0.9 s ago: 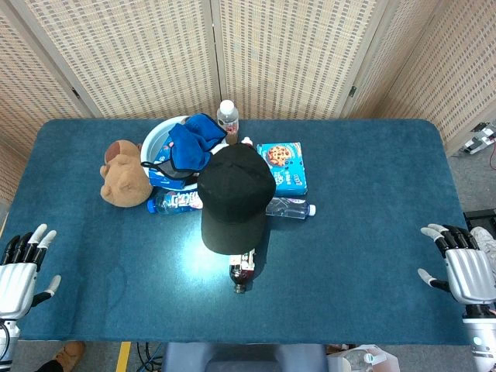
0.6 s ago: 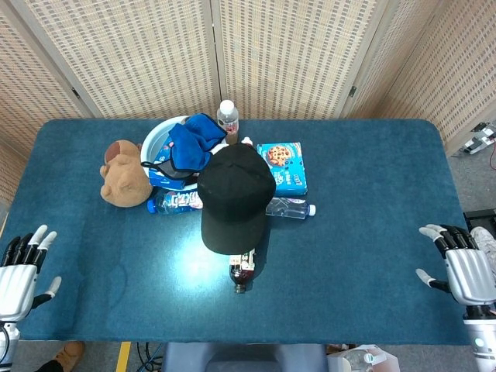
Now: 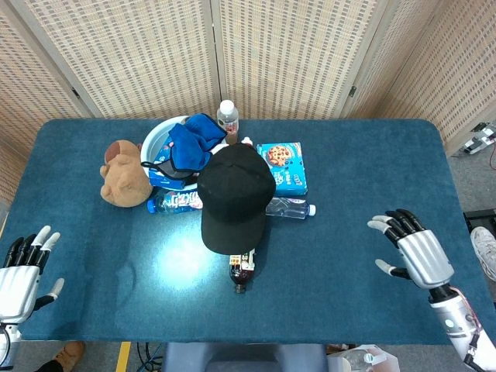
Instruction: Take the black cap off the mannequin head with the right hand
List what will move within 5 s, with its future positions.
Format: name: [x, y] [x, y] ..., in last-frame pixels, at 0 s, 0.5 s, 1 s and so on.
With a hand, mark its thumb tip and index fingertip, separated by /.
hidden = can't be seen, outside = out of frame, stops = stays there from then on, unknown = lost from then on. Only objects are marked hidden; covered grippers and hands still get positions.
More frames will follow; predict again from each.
black cap: [236, 198] [236, 198] [236, 198] [236, 198] [236, 198] [236, 198] [235, 197] [233, 186] [230, 174] [219, 170] [222, 153]
dark juice bottle: [243, 256] [243, 256] [243, 256] [243, 256] [243, 256] [243, 256] [243, 256] [244, 256] [256, 258] [274, 260] [276, 260]
right robot hand: [377, 262]/[369, 224] [317, 256]/[304, 232] [280, 257]/[263, 238] [266, 253]/[248, 237] [254, 251]/[234, 235] [243, 248]/[223, 234] [239, 245]/[228, 237] [236, 231]/[226, 223] [236, 215]/[226, 206] [236, 201]/[226, 189] [249, 170]/[239, 157]

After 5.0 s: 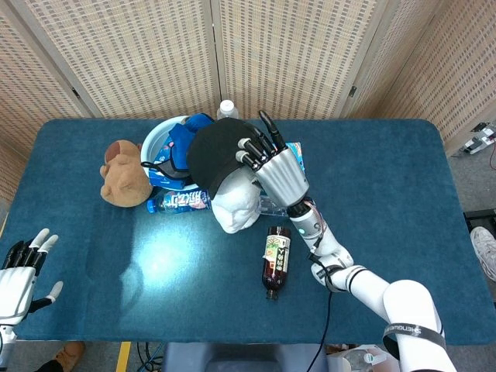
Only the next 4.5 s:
black cap: [222, 153] [246, 115] [288, 125] [316, 145] [320, 170] [318, 178] [322, 185] [331, 191] [336, 194] [336, 194]
left robot hand: [60, 283]/[57, 236] [61, 282]/[57, 236] [65, 282]/[62, 236] [67, 282]/[65, 236] [68, 283]/[67, 237] [68, 286]/[66, 240] [67, 287]/[65, 240] [65, 287]/[63, 240] [63, 286]/[60, 239] [61, 285]/[57, 238]
right robot hand: [249, 170]/[239, 157] [274, 135]/[270, 122] [310, 145]/[308, 131] [334, 162]/[333, 150] [337, 185]/[336, 174] [340, 197]/[338, 184] [348, 211]/[344, 184] [367, 225]/[361, 186] [391, 243]/[386, 204] [410, 257]/[408, 229]

